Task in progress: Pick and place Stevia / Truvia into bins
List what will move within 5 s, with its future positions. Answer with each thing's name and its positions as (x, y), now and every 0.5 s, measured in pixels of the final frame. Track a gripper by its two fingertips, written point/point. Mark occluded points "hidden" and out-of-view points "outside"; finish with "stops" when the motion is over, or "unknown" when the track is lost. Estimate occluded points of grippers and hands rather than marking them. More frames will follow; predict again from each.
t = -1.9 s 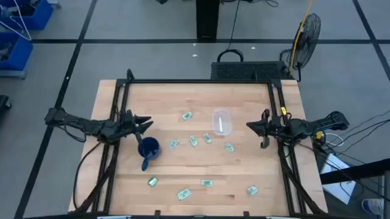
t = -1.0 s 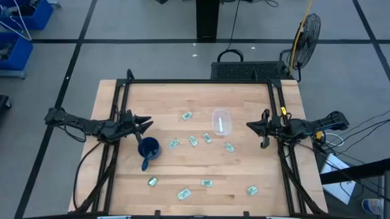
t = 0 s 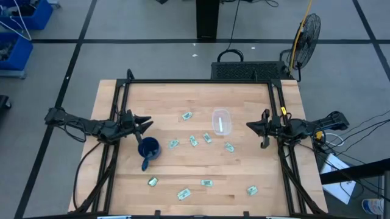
robot's left gripper: (152, 118)/(153, 122) (152, 118)/(153, 122) (151, 117)/(153, 121) (152, 119)/(154, 124) (153, 122)/(155, 126) (151, 116)/(153, 119) (150, 101)/(153, 105) (162, 104)/(166, 108) (167, 102)/(171, 106) stops
robot's right gripper: (247, 124)/(247, 124) (247, 124)/(247, 124) (247, 124)/(247, 124) (247, 124)/(247, 124) (247, 124)/(247, 124) (247, 125)/(247, 124) (247, 124)/(247, 124) (250, 117)/(250, 117) (239, 130)/(239, 130) (244, 179)/(244, 178) (254, 188)/(255, 184)

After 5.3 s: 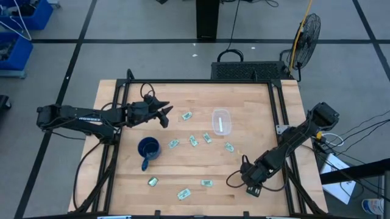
green sweetener packet: hidden hidden hidden (247, 190) (231, 143) (222, 124) (218, 119) stops
robot's right gripper: (254, 188)/(255, 185) (254, 188)/(256, 185) (255, 190)/(256, 187) (247, 188)/(247, 187) (225, 123)/(225, 123) (223, 112)/(223, 112) (219, 116)/(220, 115) (226, 119)/(227, 116) (228, 150)/(229, 147) stops

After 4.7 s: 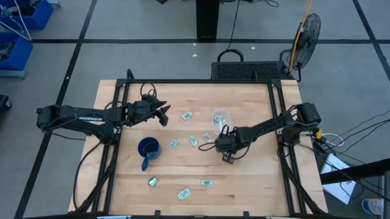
green sweetener packet: (187, 116) (187, 116) (187, 116) (187, 116) (187, 116) (187, 116) (187, 116) (187, 116) (188, 116) (195, 114) (209, 118)
robot's left gripper: (167, 102)/(171, 106) (167, 102)/(170, 106) (168, 100)/(172, 104) (168, 100)/(171, 104) (167, 102)/(171, 106) (167, 104)/(170, 107) (177, 112)/(180, 115) (183, 111)/(186, 115) (185, 115)/(186, 116) (195, 112)/(195, 113) (215, 114)/(215, 114)
robot's right gripper: (229, 148)/(230, 147) (225, 136)/(225, 136) (223, 115)/(223, 114) (220, 112)/(221, 109) (217, 122)/(218, 118) (209, 138)/(210, 134) (207, 137)/(208, 134) (208, 132)/(209, 128) (213, 134)/(215, 131) (222, 148)/(223, 145) (228, 156)/(230, 154)

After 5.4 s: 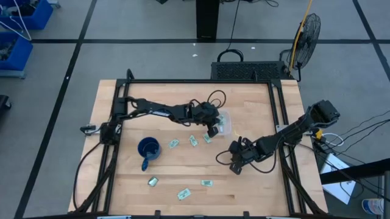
green sweetener packet: (207, 182) (207, 182) (207, 182) (207, 182) (208, 180) (209, 179) (211, 170) (216, 152) (220, 134) (222, 128) (222, 129)
robot's left gripper: (219, 120)/(219, 121) (216, 113)/(217, 116) (187, 95)/(188, 98) (180, 93)/(181, 96) (180, 98)/(181, 101) (180, 97)/(182, 100) (180, 97)/(182, 100) (182, 95)/(183, 98) (184, 92)/(186, 95) (185, 92)/(186, 95) (182, 98)/(184, 102)
robot's right gripper: (230, 160)/(232, 157) (228, 160)/(230, 157) (208, 166)/(208, 162) (204, 189)/(202, 184) (206, 187)/(205, 178) (211, 182)/(210, 176) (214, 167)/(214, 163) (228, 126)/(230, 122) (219, 127)/(220, 123) (219, 130)/(220, 126) (213, 133)/(213, 125)

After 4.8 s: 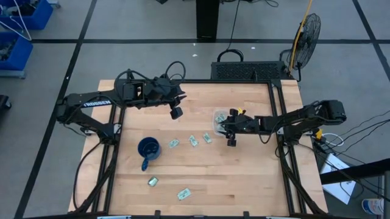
green sweetener packet: (153, 181) (153, 181) (153, 181) (153, 181) hidden hidden hidden hidden hidden hidden (209, 116)
robot's left gripper: (185, 92)/(186, 95) (178, 128)/(178, 131) (156, 170)/(155, 173) (156, 175)/(155, 178) (155, 175)/(153, 178) (152, 170)/(150, 172) (152, 170)/(150, 173) (151, 170)/(149, 173) (151, 170)/(151, 171) (166, 158)/(166, 158) (203, 117)/(203, 117)
robot's right gripper: (217, 131)/(218, 123) (212, 147)/(211, 138) (213, 153)/(212, 144) (210, 146)/(210, 137) (210, 143)/(210, 135) (210, 143)/(210, 135) (210, 144)/(210, 135) (211, 144)/(210, 135) (211, 144)/(210, 135) (210, 144)/(210, 135) (228, 137)/(228, 129)

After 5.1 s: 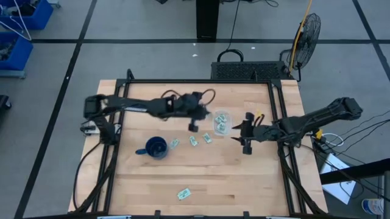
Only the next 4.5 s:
green sweetener packet: (209, 116) (219, 116) stops
blue mug with handle: (154, 148) (154, 148) (154, 148) (153, 149) (149, 150) (145, 152) stops
robot's left gripper: (209, 113)/(209, 113) (219, 115)/(219, 115) (219, 114)/(218, 117) (196, 131)/(195, 134) (173, 139)/(173, 140) (163, 144)/(163, 145) (170, 140)/(169, 144) (176, 136)/(174, 142) (174, 139)/(174, 141) (203, 126)/(203, 127)

